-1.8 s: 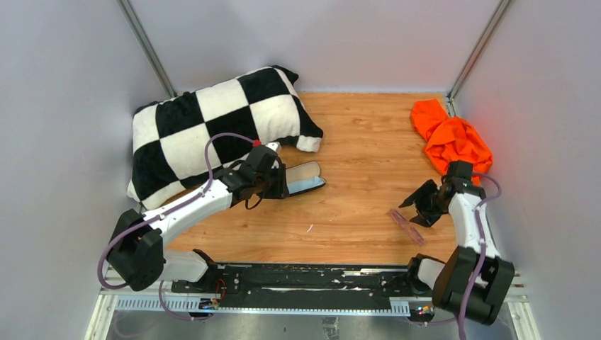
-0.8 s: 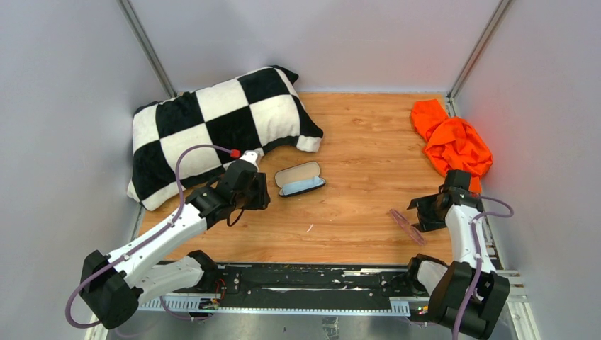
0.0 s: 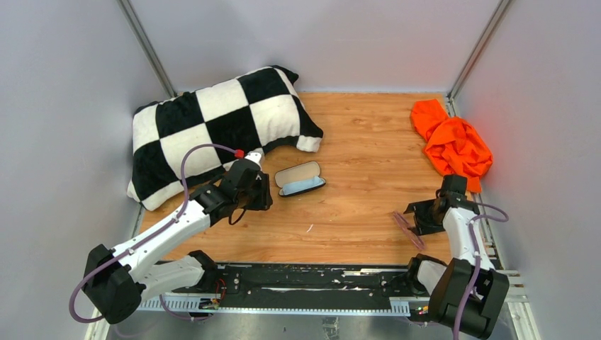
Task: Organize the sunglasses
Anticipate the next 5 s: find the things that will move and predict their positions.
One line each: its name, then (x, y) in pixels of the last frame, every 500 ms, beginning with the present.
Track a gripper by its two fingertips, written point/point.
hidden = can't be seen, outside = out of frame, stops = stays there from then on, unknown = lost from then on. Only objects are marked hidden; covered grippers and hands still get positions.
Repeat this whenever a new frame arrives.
pink sunglasses: (408, 230) (408, 231) (388, 205) (373, 193) (371, 192) (371, 192) (370, 193) (369, 193) (366, 198) (364, 211) (364, 216)
robot's left gripper: (261, 200)/(272, 200) (265, 198)/(276, 199) (265, 197)/(275, 198) (261, 194)/(272, 196) (256, 193)/(268, 195) (254, 194)/(266, 196) (256, 195)/(267, 197) (256, 195)/(267, 197) (260, 187)/(271, 188) (273, 168)/(286, 170) (281, 165)/(293, 168)
robot's right gripper: (407, 214)/(410, 228) (406, 217)/(409, 228) (391, 204)/(394, 209) (370, 187)/(378, 192) (373, 183)/(380, 190) (375, 187)/(383, 196) (371, 189)/(380, 198) (370, 187)/(376, 192) (367, 189)/(373, 193) (363, 207)/(370, 210) (364, 209)/(370, 212)

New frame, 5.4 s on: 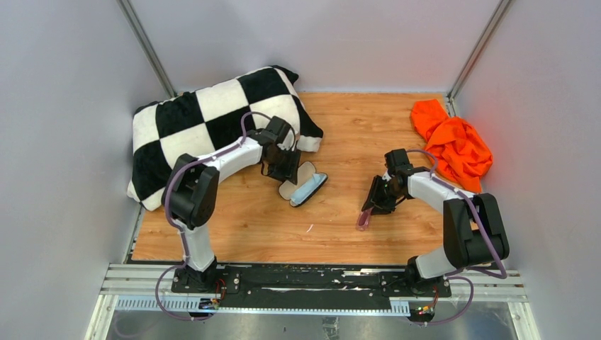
pink sunglasses: (364, 217) (365, 217) (365, 217) (360, 212) (342, 198) (314, 191) (310, 193) stops
robot's left gripper: (285, 181)/(297, 183) (286, 185)/(298, 186) (286, 183)/(297, 183) (279, 183)/(290, 183) (274, 184)/(285, 183) stops
robot's right gripper: (364, 210)/(371, 213) (363, 209)/(372, 213) (365, 210)/(371, 213) (362, 205)/(366, 207) (341, 188)/(346, 189) (310, 183)/(314, 184) (307, 184)/(312, 185) (307, 185)/(315, 187) (308, 181)/(317, 183) (325, 186)/(328, 188) (320, 187)/(322, 187)

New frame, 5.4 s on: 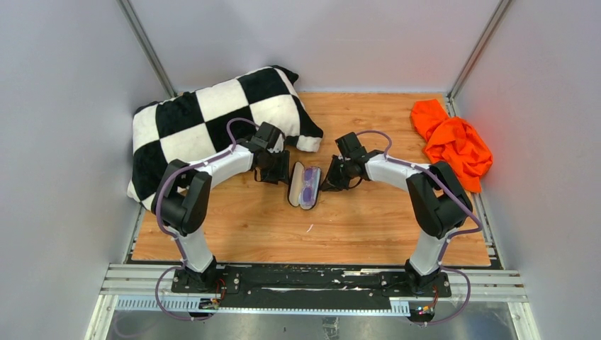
pink sunglasses: (309, 188) (310, 187) (313, 186) (319, 184) (323, 182) stops
black glasses case: (304, 186) (308, 184) (312, 183) (316, 184) (318, 185) stops
robot's left gripper: (278, 183)/(290, 183) (286, 180)/(297, 180) (289, 185)/(301, 185) (285, 184)/(297, 185) (282, 178)/(294, 179) (287, 160)/(299, 161) (290, 163)/(301, 163) (289, 164)/(300, 165) (294, 166)/(305, 167) (296, 167)/(307, 169) (291, 147)/(304, 149)
robot's right gripper: (320, 188)/(322, 189) (318, 190)/(320, 191) (311, 187)/(313, 188) (311, 187)/(313, 188) (318, 170)/(323, 172) (349, 179)/(354, 181) (350, 186)/(356, 188) (350, 189)/(355, 191) (348, 193)/(352, 194) (345, 195)/(349, 196) (341, 172)/(350, 172)

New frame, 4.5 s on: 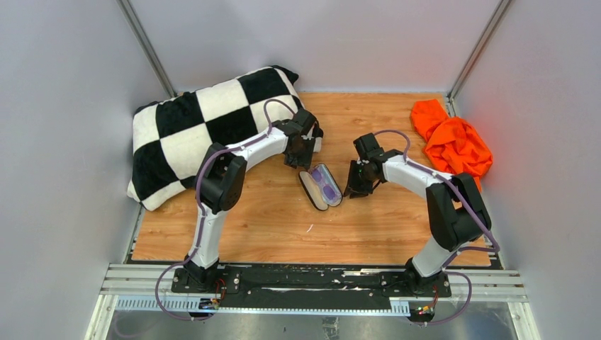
black glasses case: (320, 187) (320, 187) (321, 187) (321, 187) (322, 187) (326, 186) (329, 186) (325, 190) (336, 192) (336, 192) (342, 190)
robot's left gripper: (296, 167)/(307, 169) (291, 147)/(304, 149) (291, 178)/(302, 177) (299, 191)/(307, 189) (304, 193)/(310, 191) (313, 186)/(316, 185) (325, 182)/(327, 181) (324, 186)/(327, 185) (312, 181)/(316, 181) (286, 204)/(292, 205) (277, 212)/(284, 211)
robot's right gripper: (344, 195)/(349, 196) (341, 172)/(350, 173) (331, 177)/(337, 176) (331, 176)/(334, 176) (332, 178)/(333, 178) (334, 180)/(335, 180) (335, 184)/(335, 184) (331, 186)/(333, 186) (338, 189)/(345, 189) (326, 185)/(351, 181) (334, 197)/(350, 194)

